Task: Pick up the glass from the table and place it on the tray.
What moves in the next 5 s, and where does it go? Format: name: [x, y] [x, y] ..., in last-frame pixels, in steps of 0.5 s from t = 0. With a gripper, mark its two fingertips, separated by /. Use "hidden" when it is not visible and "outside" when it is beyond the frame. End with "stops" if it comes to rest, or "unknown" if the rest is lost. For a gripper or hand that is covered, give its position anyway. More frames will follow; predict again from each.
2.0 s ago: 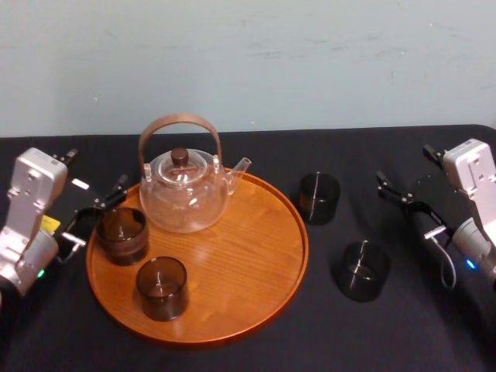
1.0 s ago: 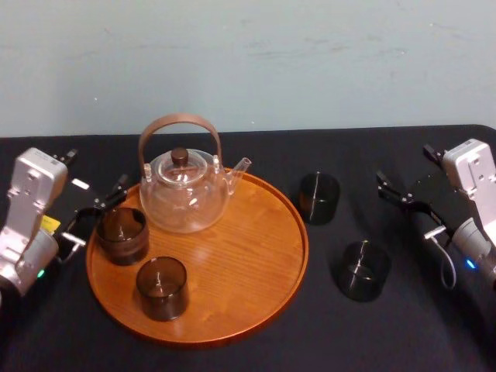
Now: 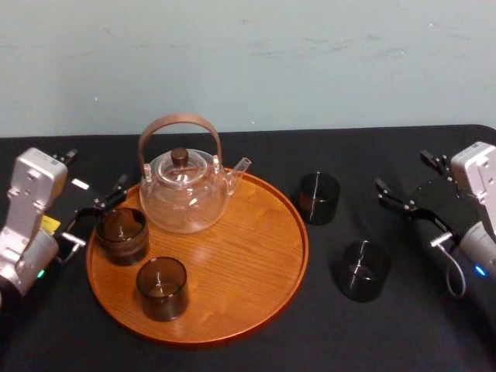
smoky glass cup: [363, 271] [363, 271] [363, 271] [363, 271] [363, 271] [363, 271] [363, 271] [363, 271] [364, 270] [365, 269] [357, 254]
robot's right gripper: [381, 179]/[423, 154] [389, 203]/[430, 174] [395, 241]/[433, 210] [381, 267]/[415, 232] [371, 276]/[403, 241] [363, 283]/[395, 249] [360, 285]/[391, 253] [354, 278]/[385, 247] [349, 273]/[379, 242] stops

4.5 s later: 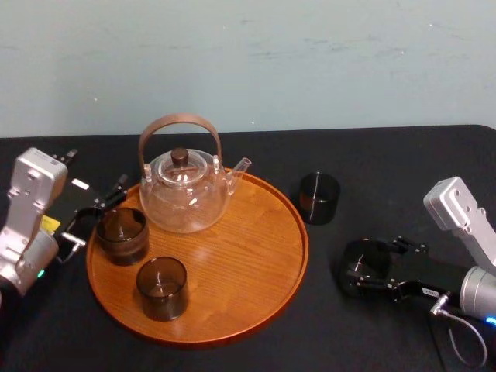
smoky glass cup: [365, 269] [357, 254] [348, 240] [325, 235] [291, 237] [257, 239] [250, 246] [247, 255] [246, 264] [246, 271] [245, 274]
robot's right gripper: [351, 271]/[378, 243] [351, 271]/[378, 243] [344, 250]/[371, 222] [310, 232]/[335, 200] [273, 236]/[296, 201] [245, 246]/[266, 209] [236, 253]/[256, 217] [235, 263]/[254, 226] [233, 272]/[251, 234] [233, 279]/[251, 242] [233, 282]/[251, 245]

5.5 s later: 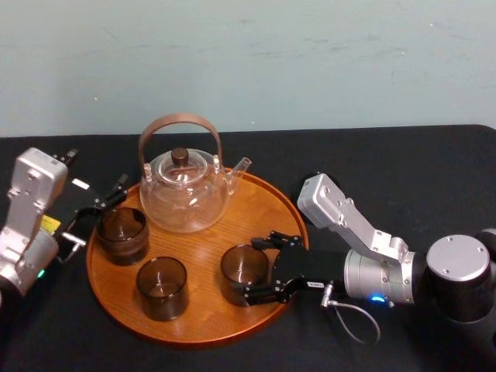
robot's right gripper: [233, 282]/[252, 243] [232, 283]/[253, 242] [244, 284]/[264, 243] [281, 280]/[302, 238] [328, 241]/[357, 209] [343, 218]/[376, 195] [337, 213]/[370, 192] [327, 206]/[360, 186] [315, 203]/[347, 181] [309, 199]/[341, 178] [305, 196]/[336, 175]

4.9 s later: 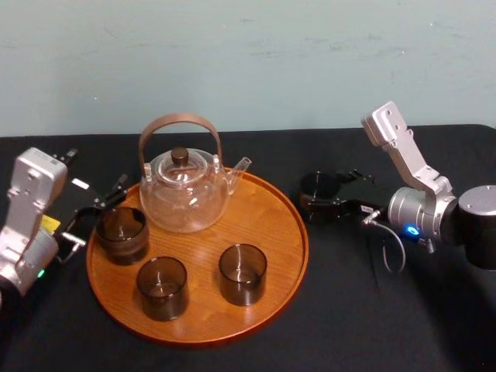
smoky glass cup: [319, 198] [319, 198] [319, 198] [320, 198] [321, 179] [310, 170] [294, 171] [273, 183] [262, 193] [263, 202] [265, 206]
robot's right gripper: [305, 196]/[337, 175] [304, 195]/[336, 174] [306, 193]/[334, 175] [306, 194]/[334, 175] [309, 174]/[338, 154] [304, 163]/[333, 141] [283, 166]/[310, 140] [260, 183]/[284, 155] [248, 194]/[271, 165] [252, 202]/[275, 174] [254, 210]/[277, 182]

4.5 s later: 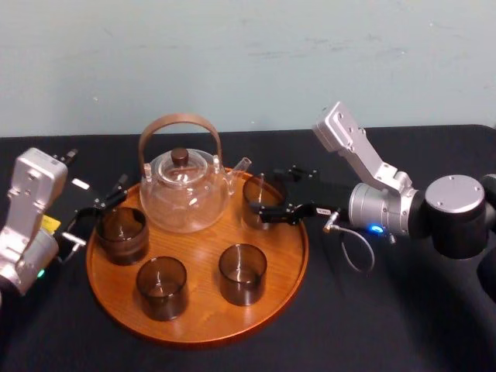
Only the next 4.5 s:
smoky glass cup: [263, 202] [265, 206] [266, 210] stops
robot's right gripper: [252, 202]/[275, 174] [254, 210]/[277, 182] [256, 213]/[278, 186] [256, 213]/[279, 186] [255, 215]/[280, 184] [264, 214]/[289, 184] [289, 220]/[314, 187] [328, 203]/[359, 173] [356, 173]/[395, 152] [356, 169]/[397, 152]

